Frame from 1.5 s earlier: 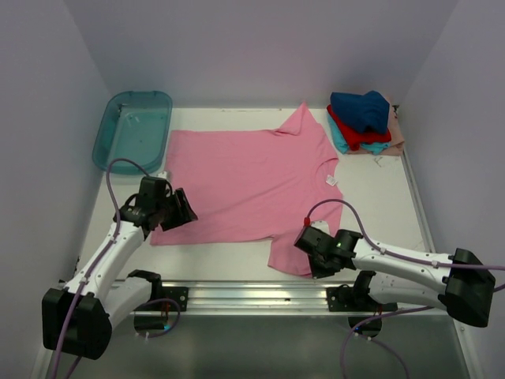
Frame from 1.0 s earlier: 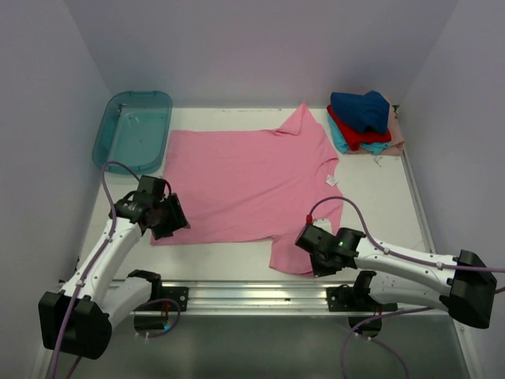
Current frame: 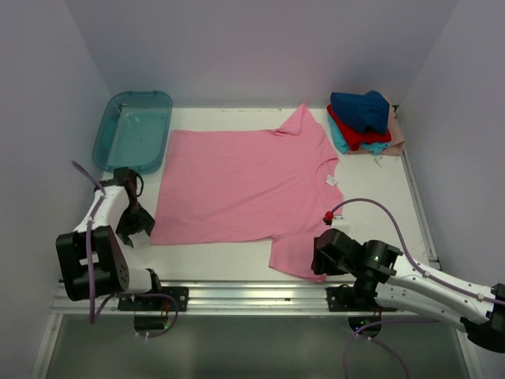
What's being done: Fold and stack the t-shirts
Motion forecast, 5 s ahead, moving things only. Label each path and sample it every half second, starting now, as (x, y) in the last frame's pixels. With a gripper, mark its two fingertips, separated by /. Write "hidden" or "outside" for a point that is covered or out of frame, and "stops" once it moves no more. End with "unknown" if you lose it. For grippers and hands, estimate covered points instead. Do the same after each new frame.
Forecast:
robot's left gripper: (133, 245)/(149, 235) (141, 242)/(154, 233) (153, 244)/(163, 238) (159, 237)/(160, 237) (167, 208)/(167, 208) (174, 204)/(174, 204) stops
robot's right gripper: (312, 266)/(326, 266) (313, 267)/(326, 266) (318, 267)/(321, 266) (318, 267)/(321, 266) (319, 262)/(327, 262) (316, 265)/(322, 266) (319, 273)/(324, 274) (323, 277)/(329, 277) (313, 273)/(321, 273) (313, 276)/(322, 276) (317, 279)/(326, 279)

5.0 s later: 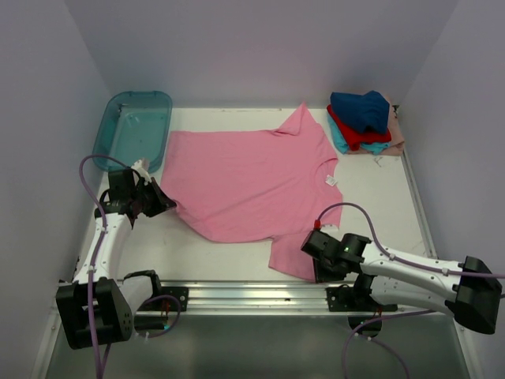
pink t-shirt: (262, 186) (260, 182) (258, 177) (256, 174) (255, 170) (254, 166) stops
robot's left gripper: (175, 204)/(175, 204) (175, 204)/(175, 204) (168, 195)/(168, 195) (168, 186)/(168, 186) (166, 171)/(166, 171) (167, 169)/(167, 169) (164, 162)/(164, 162) (165, 163)/(165, 162) (163, 161)/(163, 161) (165, 160)/(165, 160) (165, 167)/(165, 167)
robot's right gripper: (318, 280)/(326, 279) (322, 275)/(322, 275) (327, 222)/(327, 222) (337, 195)/(337, 195) (323, 171)/(323, 171) (330, 159)/(330, 159) (332, 157)/(332, 157) (342, 153)/(342, 153) (339, 156)/(339, 156) (343, 151)/(343, 151) (346, 171)/(346, 171)

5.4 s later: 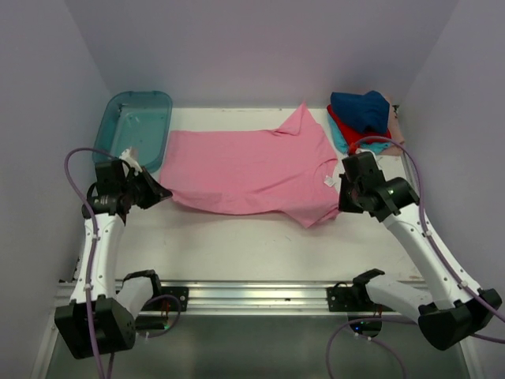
pink t-shirt: (256, 170) (261, 181) (263, 183) (263, 180) (261, 182) (259, 181) (257, 177) stops
robot's left gripper: (171, 193)/(171, 193) (169, 209)/(169, 209) (181, 208)/(181, 208) (170, 191)/(170, 191) (172, 191)/(172, 191) (176, 205)/(176, 205) (167, 203)/(167, 203) (168, 197)/(168, 197) (170, 189)/(171, 187) (151, 172)/(169, 158) (190, 205)/(190, 205)
robot's right gripper: (344, 204)/(344, 204) (363, 213)/(363, 213) (363, 211)/(363, 211) (359, 209)/(359, 209) (355, 206)/(355, 206) (348, 187)/(348, 187) (350, 175)/(350, 175) (342, 165)/(342, 165) (337, 156)/(341, 156) (331, 165)/(350, 170) (334, 204)/(334, 204)

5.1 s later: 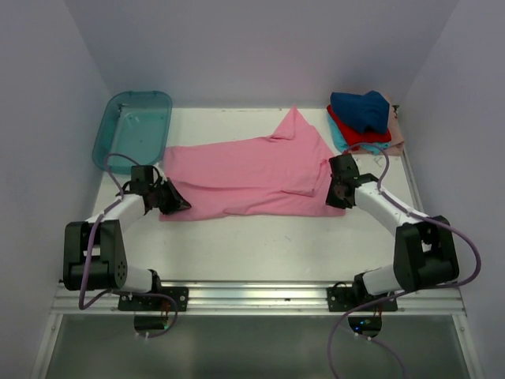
pink t-shirt: (256, 174) (256, 174) (255, 183) (258, 188) stops
robot's left gripper: (190, 206)/(190, 205) (185, 212)/(186, 212) (181, 223)/(182, 223) (175, 220)/(176, 219) (182, 191)/(182, 190) (189, 188)/(190, 187) (189, 188)/(190, 187) (189, 189)/(190, 189) (189, 189)/(189, 188) (188, 189)/(189, 188) (185, 182)/(188, 180)
robot's right gripper: (333, 204)/(333, 204) (330, 206)/(330, 206) (343, 209)/(345, 210) (351, 215)/(351, 215) (329, 193)/(344, 198) (318, 196)/(327, 200) (316, 194)/(320, 195) (317, 192)/(317, 192) (304, 165)/(304, 165) (287, 173)/(287, 173) (275, 154)/(292, 157)

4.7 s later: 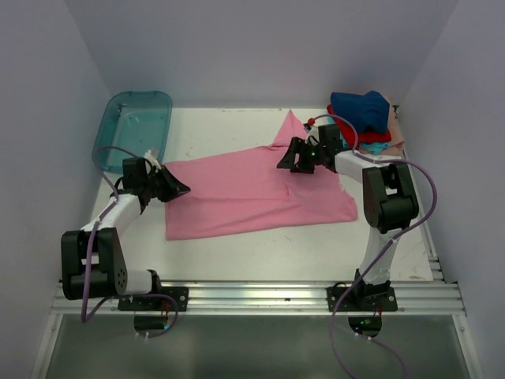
robot's left gripper: (188, 189)/(189, 188) (184, 172)/(187, 170) (186, 173)/(188, 171) (187, 173)/(189, 172) (188, 173)/(190, 171) (188, 175)/(190, 174) (189, 177)/(191, 175) (190, 178)/(191, 177) (190, 179)/(191, 177) (183, 179)/(185, 178) (162, 179)/(165, 176)
robot's right gripper: (278, 166)/(290, 170) (280, 121)/(297, 124) (287, 136)/(294, 137) (287, 129)/(296, 130) (285, 121)/(293, 122) (289, 128)/(295, 129) (286, 105)/(296, 105) (285, 114)/(296, 115) (286, 115)/(294, 115) (289, 115)/(291, 115) (289, 115)/(289, 115)

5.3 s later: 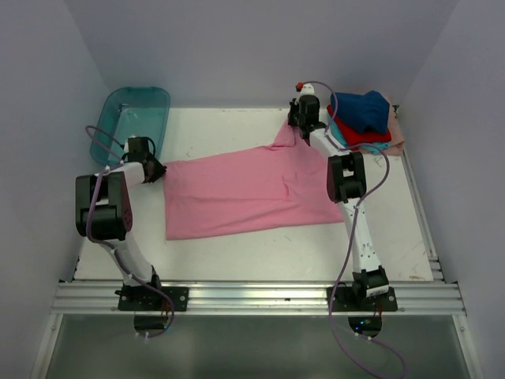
robot's left gripper: (160, 175)/(163, 172) (160, 172)/(164, 168) (161, 174)/(166, 169) (165, 173)/(168, 169) (162, 172)/(172, 166) (167, 157)/(181, 152) (165, 158)/(179, 153) (166, 159)/(180, 154) (168, 153)/(183, 149) stops
robot's right gripper: (290, 115)/(290, 115) (290, 115)/(290, 115) (290, 115)/(290, 115) (290, 116)/(290, 116) (290, 116)/(290, 116) (292, 118)/(292, 118) (306, 124)/(306, 124) (318, 126)/(318, 126) (326, 123)/(326, 123) stops

